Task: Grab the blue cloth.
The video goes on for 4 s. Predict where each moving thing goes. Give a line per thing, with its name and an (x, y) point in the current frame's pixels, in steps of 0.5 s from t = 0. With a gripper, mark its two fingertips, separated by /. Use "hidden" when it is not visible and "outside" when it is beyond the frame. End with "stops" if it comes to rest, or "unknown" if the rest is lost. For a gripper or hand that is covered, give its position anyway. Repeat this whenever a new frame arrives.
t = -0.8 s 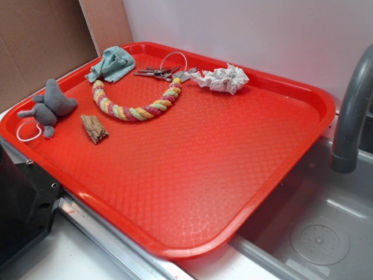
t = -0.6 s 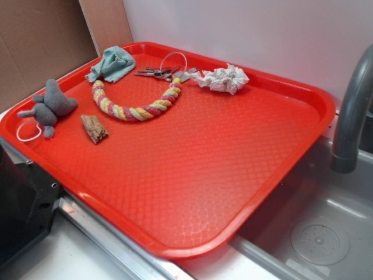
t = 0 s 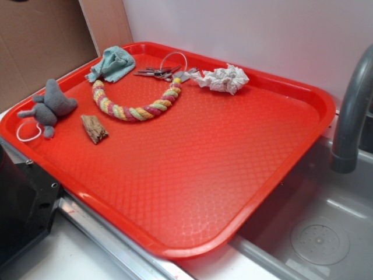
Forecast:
blue cloth: (113, 65) (113, 65) (113, 65) (113, 65) (113, 65) (113, 65) (114, 65) (118, 61) (129, 41)
black robot gripper: outside outside (60, 14)/(98, 12) (99, 43)/(131, 39) (103, 60)/(131, 56) (108, 62)/(127, 59) (112, 64)/(124, 62) (113, 52)/(120, 52) (120, 23)/(126, 25)

